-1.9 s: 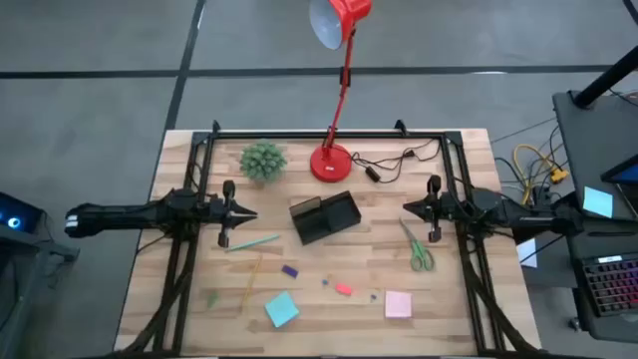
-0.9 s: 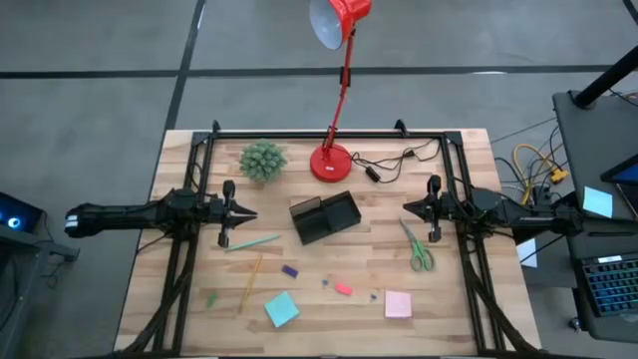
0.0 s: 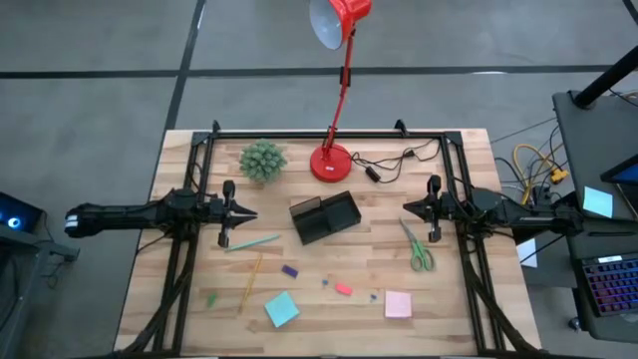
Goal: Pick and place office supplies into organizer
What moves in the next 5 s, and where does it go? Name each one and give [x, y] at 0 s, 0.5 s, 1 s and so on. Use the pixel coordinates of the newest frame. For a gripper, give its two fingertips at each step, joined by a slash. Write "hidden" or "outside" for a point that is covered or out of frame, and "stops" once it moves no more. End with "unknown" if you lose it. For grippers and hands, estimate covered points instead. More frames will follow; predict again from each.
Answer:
robot's left gripper: [257, 215]/[257, 216] [257, 215]/[257, 216] [257, 215]/[257, 216] [257, 215]/[257, 216] [257, 215]/[257, 216] [257, 215]/[257, 216] [257, 215]/[257, 216] [257, 215]/[257, 216] [256, 211]/[255, 212] [250, 204]/[250, 205] [250, 203]/[250, 205]
robot's right gripper: [403, 206]/[403, 206] [403, 206]/[403, 206] [403, 206]/[403, 206] [403, 206]/[403, 206] [403, 206]/[403, 206] [403, 206]/[403, 206] [403, 206]/[403, 206] [403, 206]/[403, 206] [403, 205]/[403, 205] [405, 202]/[405, 202] [408, 194]/[408, 192]

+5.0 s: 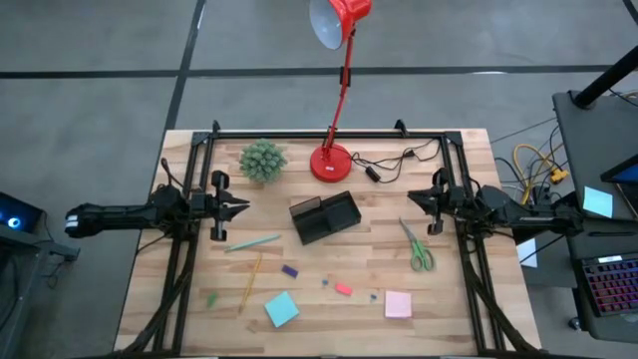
robot's left gripper: [250, 203]/[250, 205] [250, 198]/[250, 200] [250, 198]/[250, 200] [247, 196]/[247, 198] [241, 192]/[242, 193] stops
robot's right gripper: [408, 194]/[408, 192] [412, 189]/[412, 179] [396, 198]/[400, 192] [400, 223]/[406, 220] [408, 250]/[416, 248] [425, 263]/[434, 260] [428, 258]/[434, 256] [432, 260]/[439, 258] [429, 260]/[438, 257] [430, 260]/[435, 258] [432, 260]/[433, 260]

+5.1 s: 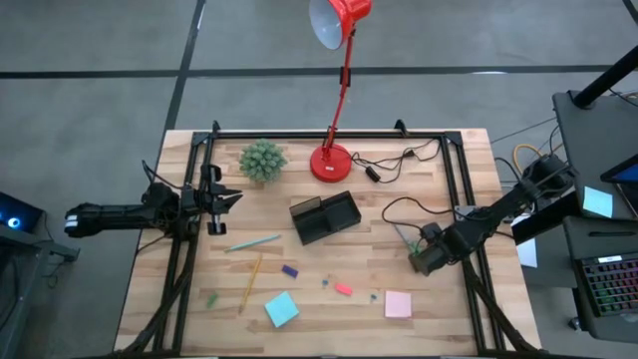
green-handled scissors: [415, 250] [401, 245] [383, 218] [365, 194] [332, 194] [317, 197] [306, 201] [305, 201] [305, 202] [305, 205] [305, 209]
robot's right gripper: [431, 260]/[432, 260] [412, 251]/[413, 251] [393, 212]/[393, 212] [374, 190]/[374, 190] [336, 189]/[336, 188] [314, 193]/[314, 193] [314, 196]/[314, 196] [316, 196]/[316, 196] [316, 196]/[316, 196] [316, 196]/[316, 196] [312, 200]/[316, 196]

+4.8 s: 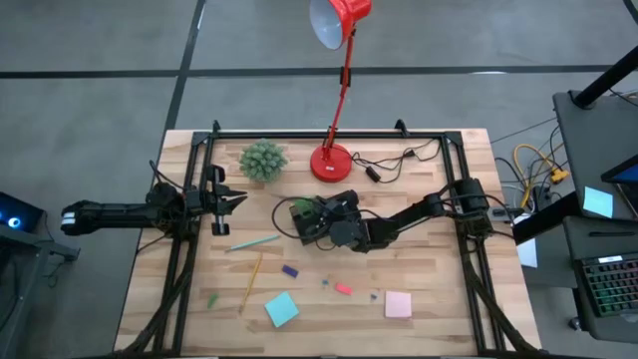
robot's right gripper: [312, 200]/[315, 197] [312, 200]/[316, 196] [316, 199]/[320, 195] [332, 231]/[334, 225] [357, 279]/[357, 273] [372, 300]/[369, 293] [375, 304]/[371, 298] [375, 299]/[368, 292] [377, 300]/[368, 292] [377, 300]/[371, 295] [375, 298]/[373, 296]

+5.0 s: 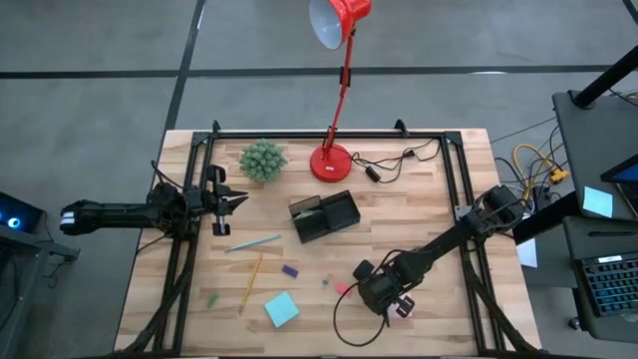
robot's right gripper: [375, 298]/[373, 296] [375, 298]/[372, 296] [366, 284]/[363, 282] [347, 270]/[345, 268] [330, 250]/[329, 247] [320, 233]/[319, 230] [318, 232]/[317, 229] [319, 228]/[318, 225] [319, 229]/[318, 224] [315, 229]/[314, 224] [316, 265]/[312, 259]

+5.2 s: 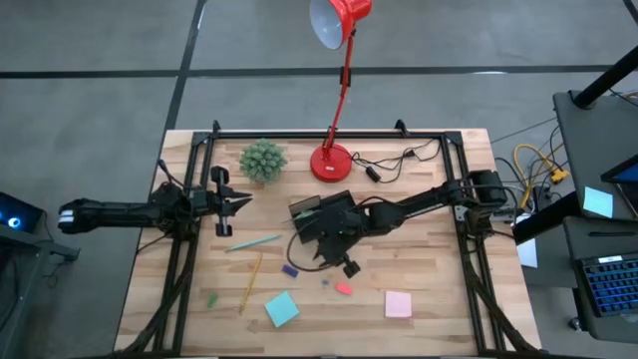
robot's right gripper: [318, 267]/[314, 261] [321, 268]/[320, 263] [328, 277]/[328, 273] [342, 299]/[343, 293] [339, 303]/[341, 289] [340, 296]/[342, 282] [344, 294]/[346, 282] [348, 292]/[350, 284] [349, 292]/[350, 287] [349, 291]/[349, 289] [345, 293]/[345, 291]

